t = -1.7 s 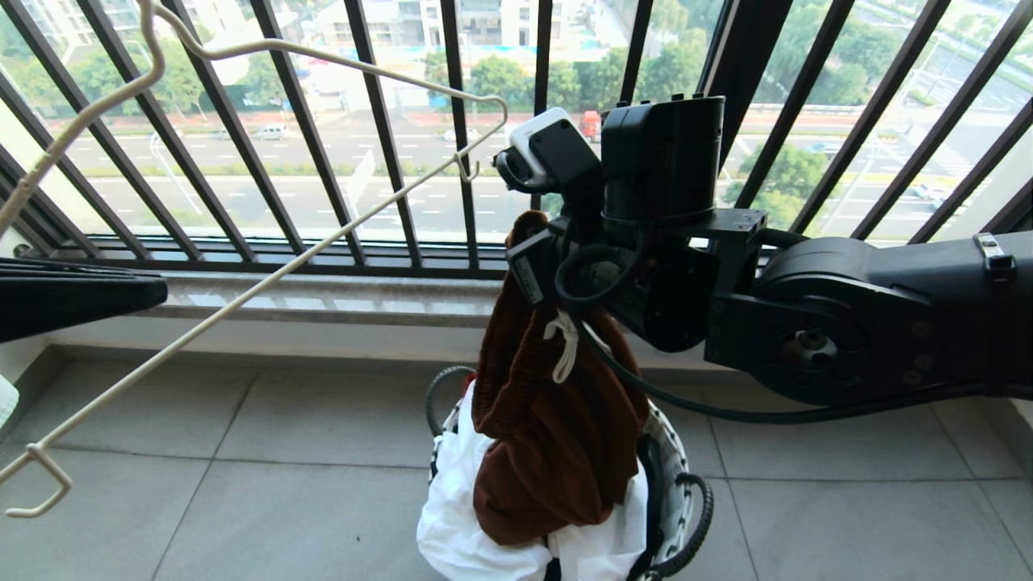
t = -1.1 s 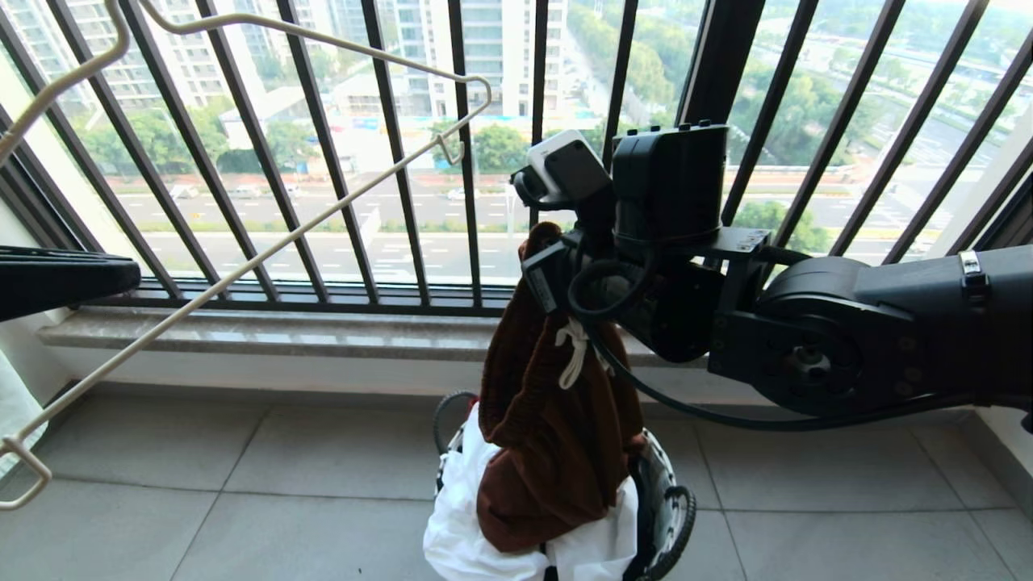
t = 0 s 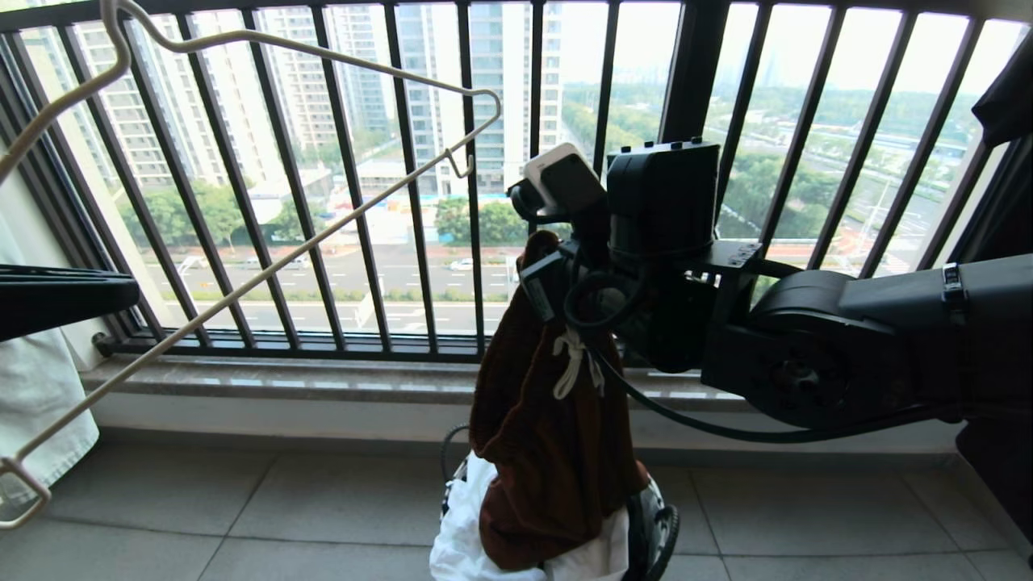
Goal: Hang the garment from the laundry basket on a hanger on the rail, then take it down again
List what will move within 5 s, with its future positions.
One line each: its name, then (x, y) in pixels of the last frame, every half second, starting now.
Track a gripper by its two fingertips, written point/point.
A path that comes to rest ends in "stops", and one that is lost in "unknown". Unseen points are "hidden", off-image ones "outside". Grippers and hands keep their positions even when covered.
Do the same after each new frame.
brown drawstring shorts: (554, 426) (561, 408) (560, 398) (559, 388) (540, 384) (528, 380) (516, 374) (512, 368) (509, 369) (506, 371) (504, 362)
cream wire hanger: (200, 203) (220, 262) (254, 293) (288, 321) (305, 294) (348, 287) (395, 282) (412, 267) (421, 264) (430, 262) (436, 248)
robot's left gripper: (113, 260)/(118, 264) (144, 296)/(150, 300) (200, 344)/(205, 350) (242, 369)/(247, 374) (280, 331)/(285, 335) (297, 314)/(303, 317) (372, 313)/(378, 315) (388, 287)/(395, 288) (404, 274)/(411, 275) (411, 279)/(417, 279) (413, 261)/(419, 262)
robot's right gripper: (548, 250)/(553, 247) (569, 223)/(573, 221) (572, 191)/(577, 189) (567, 182)/(572, 180) (530, 185)/(535, 183) (515, 173)/(520, 171) (495, 169)/(500, 167) (502, 168)/(507, 167) (478, 183)/(483, 181) (462, 190)/(468, 188) (454, 198)/(459, 196)

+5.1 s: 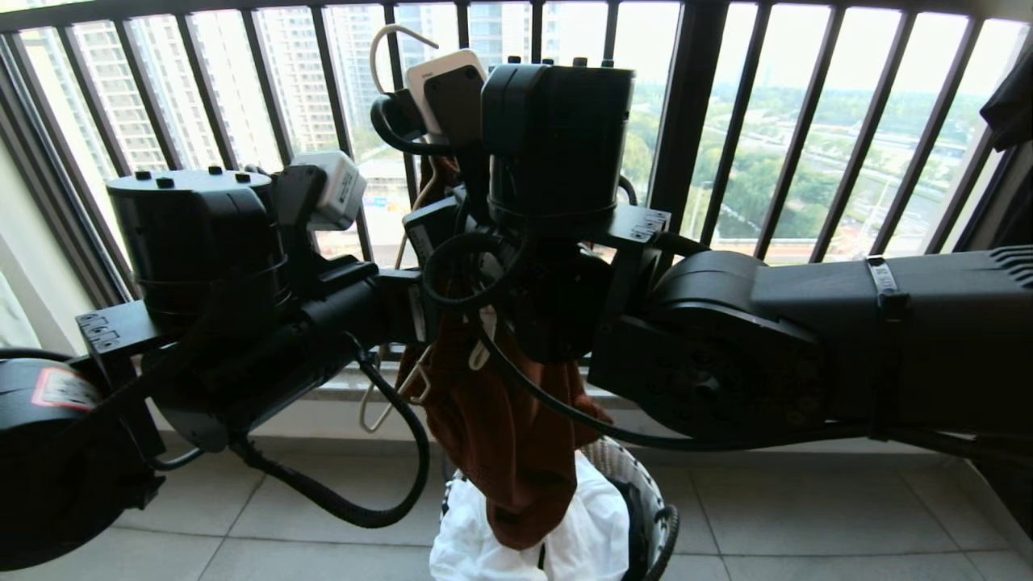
brown drawstring shorts: (504, 358) (504, 361) (495, 355) (479, 341) (475, 328) (473, 325) (478, 331) (488, 340) (501, 350) (514, 372) (523, 385)
cream wire hanger: (437, 242) (437, 245) (433, 243) (428, 235) (429, 225) (427, 225) (426, 237) (429, 255) (432, 277) (439, 299) (447, 314)
robot's left gripper: (415, 258)/(421, 258) (416, 262)/(422, 263) (414, 259)/(420, 259) (410, 255)/(417, 255) (419, 244)/(425, 243) (423, 248)/(428, 247) (422, 265)/(427, 265) (421, 287)/(425, 287) (424, 316)/(427, 317) (423, 334)/(425, 335) (427, 350)/(429, 351)
robot's right gripper: (454, 198)/(459, 196) (453, 199)/(458, 197) (432, 205)/(491, 183) (444, 213)/(534, 177) (532, 175)/(591, 154) (622, 142)/(624, 141) (635, 158)/(637, 157) (652, 130)/(654, 129) (628, 125)/(641, 107) (596, 188)/(627, 121) (570, 213)/(600, 120)

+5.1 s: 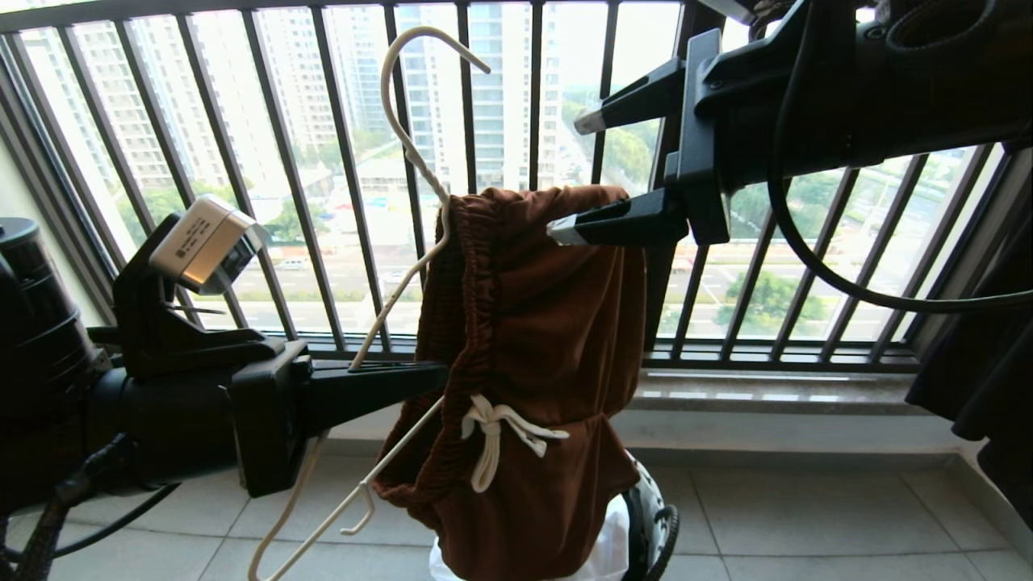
brown drawstring shorts: (525, 387) (533, 400) (541, 420) (543, 413) (536, 401) (551, 402) (581, 407) (589, 408) (591, 415) (593, 420) (596, 422)
cream wire hanger: (449, 318) (456, 331) (468, 357) (463, 351) (453, 343) (458, 342) (471, 341) (477, 342) (473, 339) (470, 329) (476, 303)
robot's left gripper: (428, 353)/(430, 355) (432, 367)/(434, 370) (442, 397)/(443, 401) (436, 398)/(438, 402) (431, 390)/(432, 395) (431, 385)/(432, 390) (431, 379)/(432, 384) (429, 374)/(431, 379) (417, 358)/(431, 397) (366, 294)/(370, 352) (232, 149)/(218, 138)
robot's right gripper: (553, 226)/(582, 127) (511, 273)/(536, 161) (507, 310)/(526, 189) (513, 318)/(529, 199) (513, 327)/(528, 214) (517, 300)/(527, 230) (528, 266)/(530, 251) (534, 271)/(536, 255) (534, 270)/(536, 255) (540, 272)/(541, 263) (543, 277)/(544, 269)

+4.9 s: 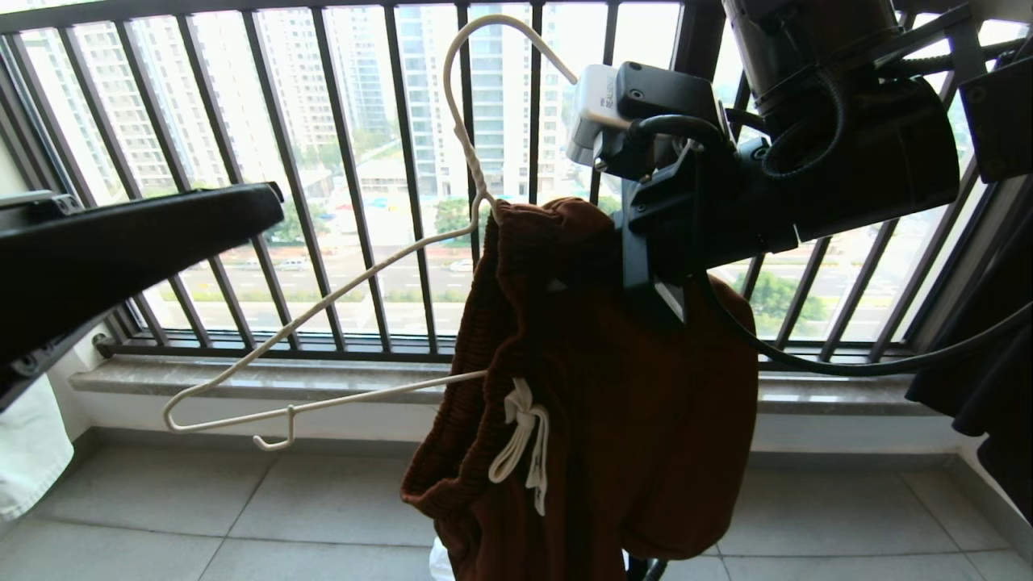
brown drawstring shorts: (594, 423) (606, 415) (615, 387) (623, 355) (638, 344) (642, 332) (649, 327) stops
cream wire hanger: (471, 307) (504, 282) (528, 243) (550, 200) (568, 181) (583, 163) (587, 156) stops
robot's left gripper: (253, 169)/(244, 171) (141, 67)/(122, 13) (190, 124)/(190, 121) (384, 296)/(386, 295) (419, 318)/(436, 306) (426, 331)/(473, 303) (433, 350)/(491, 319) (440, 363)/(502, 331) (449, 374)/(511, 342) (453, 385)/(512, 360) (464, 363)/(477, 357)
robot's right gripper: (542, 275)/(544, 268) (555, 267)/(556, 260) (597, 238)/(599, 232) (603, 198)/(606, 193) (613, 192)/(616, 186) (623, 175)/(626, 170) (627, 170)/(631, 165) (625, 165)/(629, 159) (625, 164)/(628, 158) (622, 159)/(625, 152) (629, 163)/(633, 157)

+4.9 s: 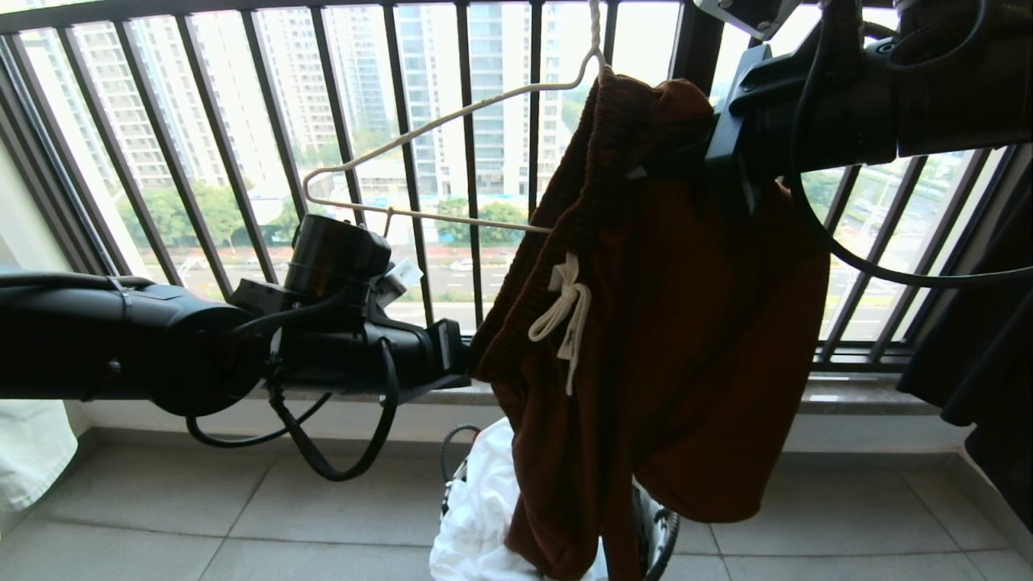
brown drawstring shorts: (654, 326) (646, 348) (646, 358) (631, 367) (607, 378) (588, 386) (579, 390) (558, 398) (526, 400) (514, 382) (513, 371)
cream wire hanger: (583, 149) (605, 169) (623, 192) (618, 207) (608, 231) (603, 244) (596, 255) (566, 272) (542, 286) stops
robot's left gripper: (460, 369)/(486, 358) (449, 337)/(452, 335) (424, 317)/(427, 316) (400, 292)/(403, 291) (391, 271)/(394, 269) (376, 256)/(379, 254) (366, 248)/(368, 246) (371, 254)/(374, 252) (361, 236)/(364, 234) (306, 206)/(309, 204) (323, 195)/(326, 192)
robot's right gripper: (626, 163)/(630, 157) (651, 177)/(655, 171) (670, 201)/(672, 196) (667, 218)/(670, 212) (651, 252)/(653, 247) (647, 271)/(649, 266) (648, 278)/(650, 274) (608, 293)/(610, 288) (590, 312)/(592, 307) stops

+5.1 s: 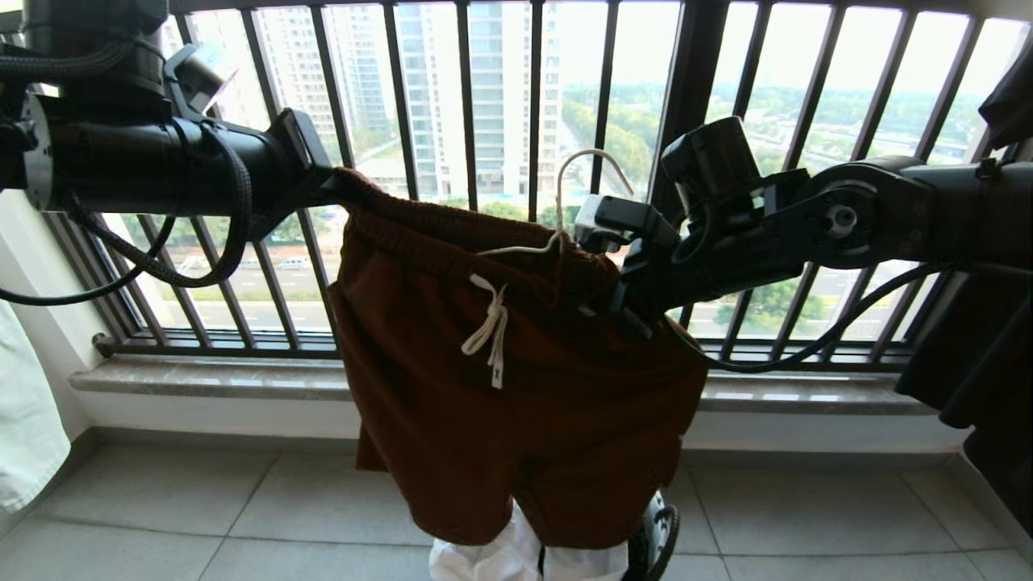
brown drawstring shorts: (513, 368) (516, 371) (531, 369) (528, 365) (527, 356) (531, 351) (513, 340) (513, 348) (531, 356) stops
cream wire hanger: (536, 286) (528, 279) (531, 279) (533, 277) (541, 273) (548, 269) (547, 255) (553, 257) (558, 265) (556, 272) (555, 276)
robot's left gripper: (344, 183)/(347, 180) (423, 192)/(426, 190) (487, 188)/(490, 186) (497, 184)/(500, 182) (470, 149)/(473, 146) (451, 116)/(454, 112) (516, 104)/(519, 100) (543, 138)/(546, 135) (533, 134)/(537, 131) (500, 139)/(531, 116) (456, 185)/(525, 149)
robot's right gripper: (586, 307)/(589, 302) (574, 304)/(576, 300) (566, 306)/(568, 302) (566, 308)/(569, 304) (583, 303)/(585, 299) (586, 297)/(588, 294) (577, 294)/(580, 291) (580, 304)/(583, 301) (585, 312)/(588, 309) stops

